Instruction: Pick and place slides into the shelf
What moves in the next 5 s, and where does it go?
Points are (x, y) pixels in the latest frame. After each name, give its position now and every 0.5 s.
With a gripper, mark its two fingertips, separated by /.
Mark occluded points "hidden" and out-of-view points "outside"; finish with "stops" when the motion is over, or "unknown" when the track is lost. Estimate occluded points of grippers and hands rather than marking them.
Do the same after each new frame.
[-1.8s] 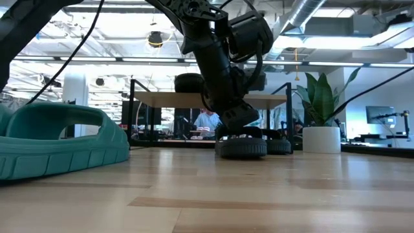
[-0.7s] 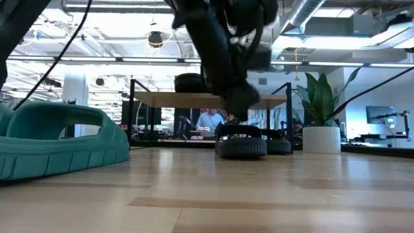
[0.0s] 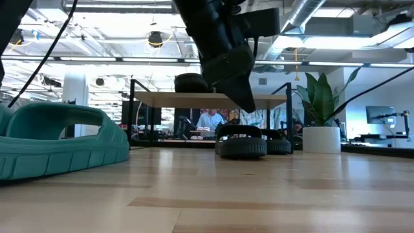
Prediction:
black slide sandal: (241, 142) (241, 142) (240, 142) (239, 142) (235, 142) (232, 142) stops
robot's left gripper: (256, 110)/(256, 111) (251, 125)/(251, 125) (251, 144)/(251, 144) (249, 144)/(249, 144) (244, 143)/(244, 143) (239, 143)/(239, 143) (234, 143)/(234, 143) (227, 147)/(227, 147) (215, 144)/(215, 144) stops

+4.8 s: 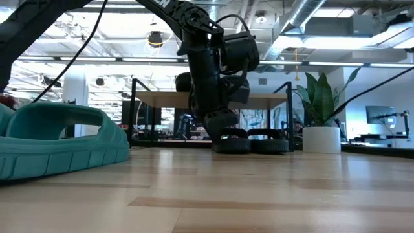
teal slide sandal: (57, 142) (57, 142) (57, 142) (57, 142) (57, 142) (57, 142) (57, 142) (57, 142) (57, 142) (57, 142) (65, 136)
robot's left gripper: (220, 143)/(220, 143) (221, 146)/(221, 146) (219, 115)/(219, 115) (143, 38)/(143, 38) (45, 2)/(45, 2) outside outside outside (46, 88)/(32, 96) (64, 114)/(50, 120) (82, 117)/(76, 123)

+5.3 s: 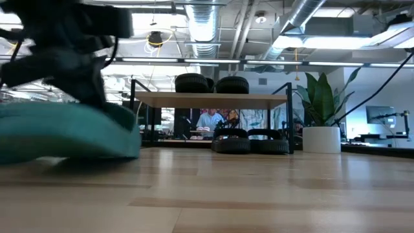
teal slide sandal: (70, 132) (136, 119) (184, 122) (189, 126) (194, 130) (193, 138) (192, 140) stops
robot's left gripper: (106, 116)/(106, 116) (152, 109)/(152, 109) (192, 112)/(192, 112) (197, 123)/(197, 123) (207, 120)/(207, 120) (197, 125)/(199, 129) (198, 126)/(201, 130) (199, 123)/(202, 128) (201, 110)/(203, 116) (185, 115)/(183, 118) (182, 122)/(181, 124)

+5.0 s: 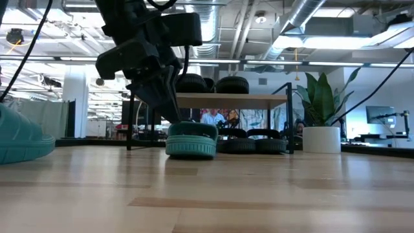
robot's left gripper: (182, 122)/(181, 124) (191, 126)/(190, 127) (200, 131)/(199, 133) (194, 135)/(192, 139) (189, 137)/(186, 142) (186, 146)/(184, 150) (185, 156)/(183, 161) (186, 156)/(184, 161) (189, 153)/(188, 158) (189, 151)/(187, 157) (191, 147)/(190, 152)

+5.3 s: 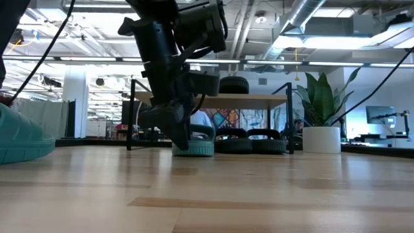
robot's left gripper: (190, 147)/(189, 152) (186, 147)/(184, 151) (187, 144)/(185, 149) (183, 144)/(179, 149) (189, 144)/(185, 148) (188, 147)/(188, 147) (193, 143)/(192, 143) (193, 141)/(193, 141) (202, 138)/(202, 138) (194, 145)/(192, 147) (198, 142)/(196, 144)

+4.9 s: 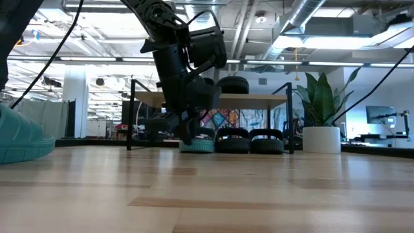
robot's left gripper: (196, 144)/(194, 146) (200, 142)/(198, 144) (200, 140)/(195, 147) (201, 139)/(196, 147) (208, 121)/(206, 129) (179, 88)/(178, 90) (113, 53)/(108, 53) outside outside outside outside

